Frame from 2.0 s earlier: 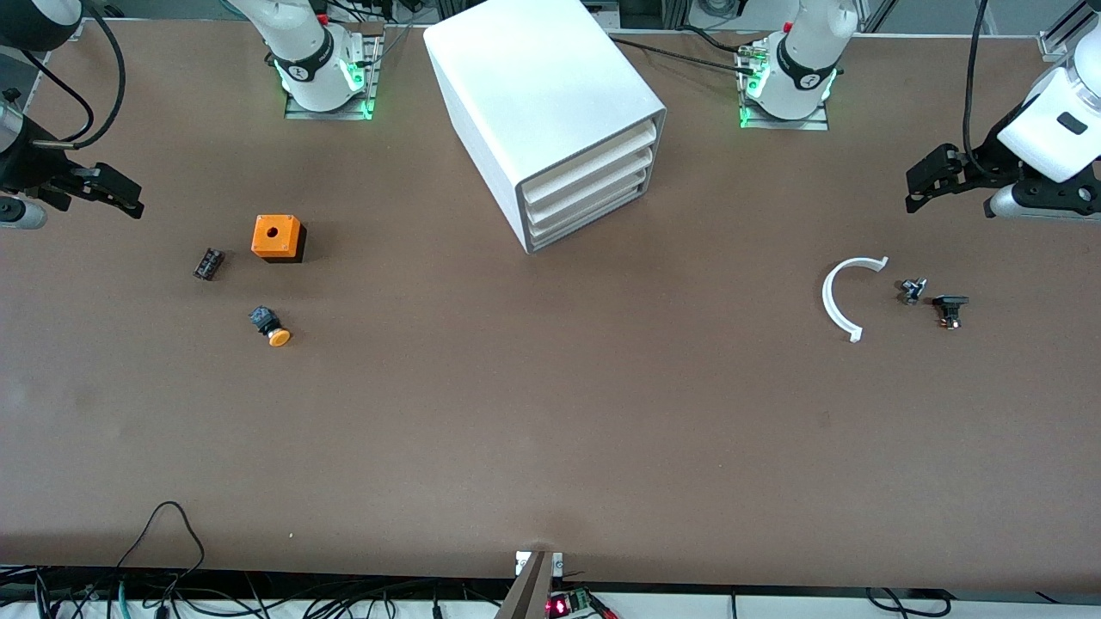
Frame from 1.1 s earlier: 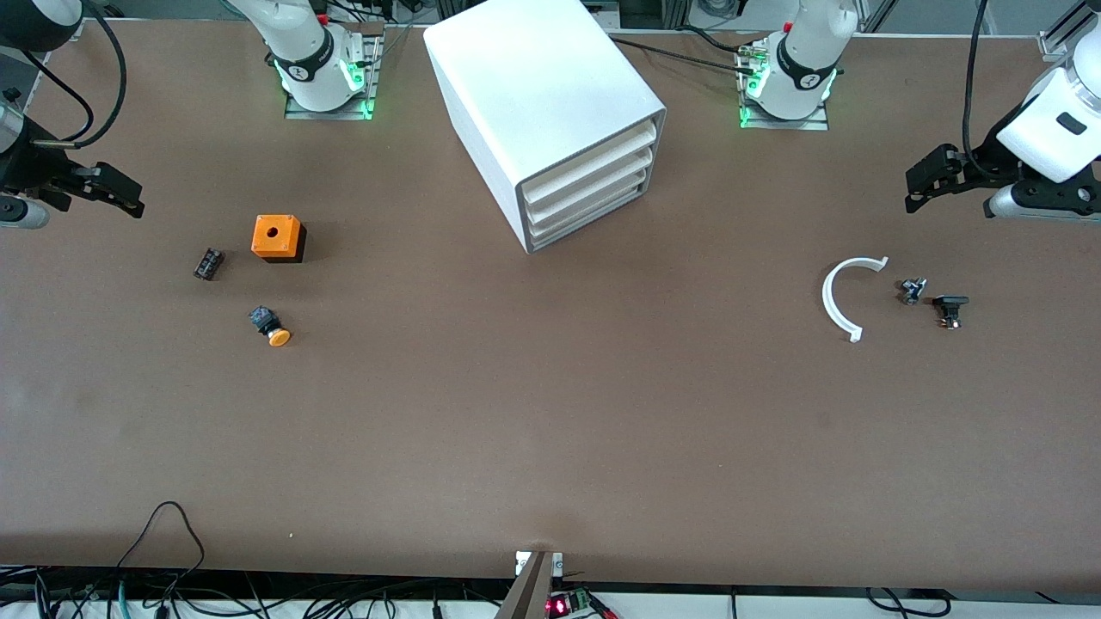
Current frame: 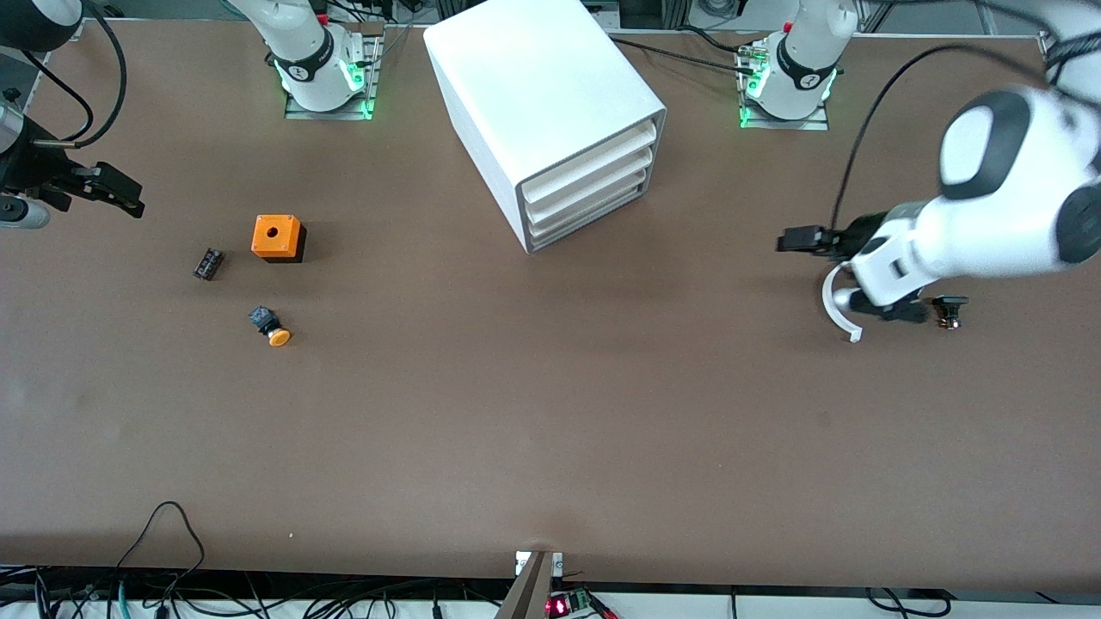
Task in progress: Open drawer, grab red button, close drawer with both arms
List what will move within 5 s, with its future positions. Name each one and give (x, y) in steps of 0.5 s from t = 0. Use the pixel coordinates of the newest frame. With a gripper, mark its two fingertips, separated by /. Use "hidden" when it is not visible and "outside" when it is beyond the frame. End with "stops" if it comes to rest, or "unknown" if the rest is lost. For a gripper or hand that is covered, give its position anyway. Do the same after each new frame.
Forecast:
white drawer: (561, 141) (561, 141) (561, 141) (561, 141) (562, 143) (580, 168) (611, 208) stops
robot's left gripper: (780, 244)/(828, 254) (686, 236)/(715, 246) (643, 193)/(662, 209) (618, 172)/(636, 189) (601, 169)/(613, 181) (621, 192)/(625, 196) (660, 237)/(668, 245) (723, 284)/(754, 308) (820, 254)/(868, 288) (911, 191)/(976, 203) (920, 209)/(986, 208)
robot's right gripper: (70, 205)/(137, 212) (70, 205)/(138, 212) (70, 204)/(136, 211) (64, 201)/(131, 209) (66, 201)/(132, 208) (67, 200)/(133, 207) (67, 199)/(133, 207) (88, 204)/(153, 209) (221, 244)/(281, 234) (357, 274)/(413, 249) (503, 284)/(547, 249)

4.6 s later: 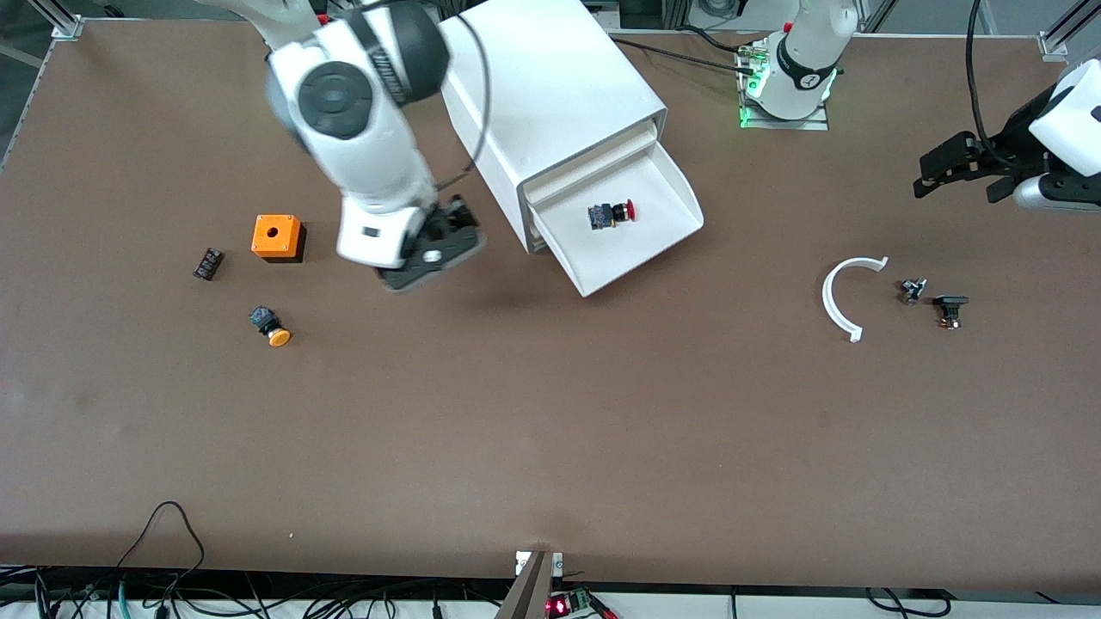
red push button: (611, 213) hidden hidden hidden hidden hidden hidden (615, 229) (618, 229) (618, 230) (577, 266)
robot's left gripper: (917, 192)/(983, 197) (920, 212)/(985, 210) (914, 216)/(980, 209) (910, 224)/(975, 217) (908, 223)/(973, 217) (902, 222)/(968, 217) (903, 223)/(969, 217) (899, 218)/(965, 213) (887, 217)/(953, 213) (871, 219)/(936, 217) (835, 231)/(896, 231)
robot's right gripper: (406, 275)/(458, 246) (530, 285)/(569, 247) (576, 263)/(599, 218) (582, 244)/(594, 197) (588, 247)/(597, 202) (588, 249)/(596, 204) (594, 252)/(601, 209) (601, 241)/(605, 217) (604, 239)/(607, 218) (612, 236)/(616, 215) (555, 273)/(568, 252)

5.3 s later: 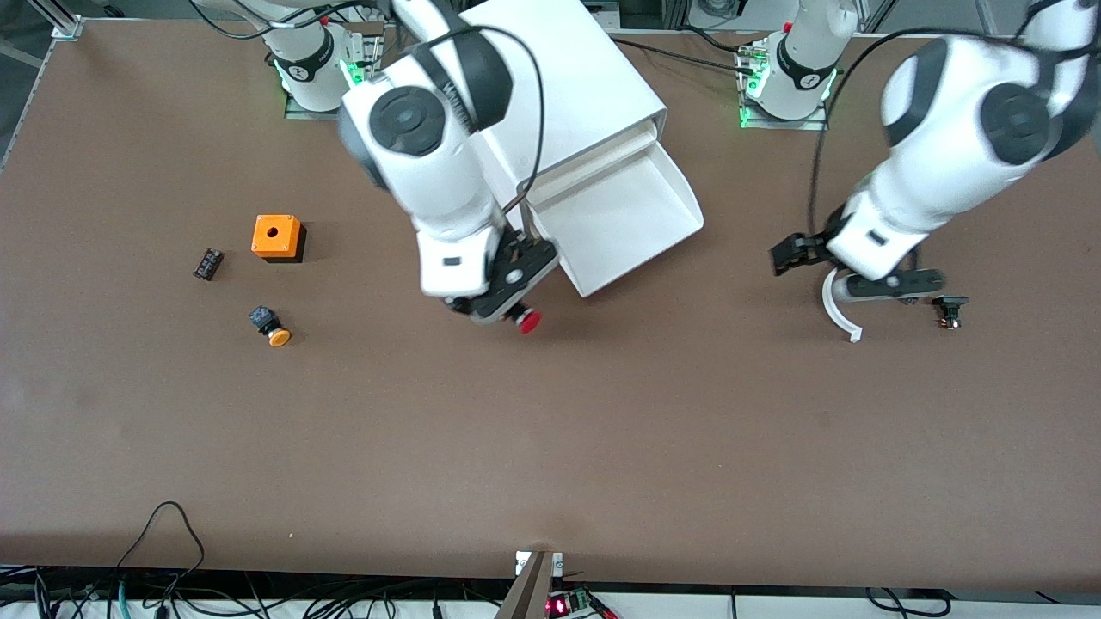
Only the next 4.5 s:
white drawer: (611, 212) (611, 212) (609, 212) (586, 180) (564, 145) stops
red push button: (520, 315) hidden hidden hidden (339, 325) stops
robot's left gripper: (772, 271)/(827, 267) (684, 290)/(728, 276) (651, 273)/(693, 257) (618, 243)/(660, 228) (596, 215)/(639, 204) (581, 198)/(625, 191) (636, 260)/(678, 245) (755, 274)/(807, 267) (892, 221)/(957, 221) (894, 207)/(959, 210)
robot's right gripper: (489, 314)/(510, 296) (379, 329)/(403, 320) (340, 323)/(364, 319) (334, 320)/(355, 317) (317, 319)/(347, 315) (280, 301)/(332, 301) (232, 289)/(292, 292) (132, 277)/(196, 288) (59, 254)/(124, 260) (73, 236)/(135, 241)

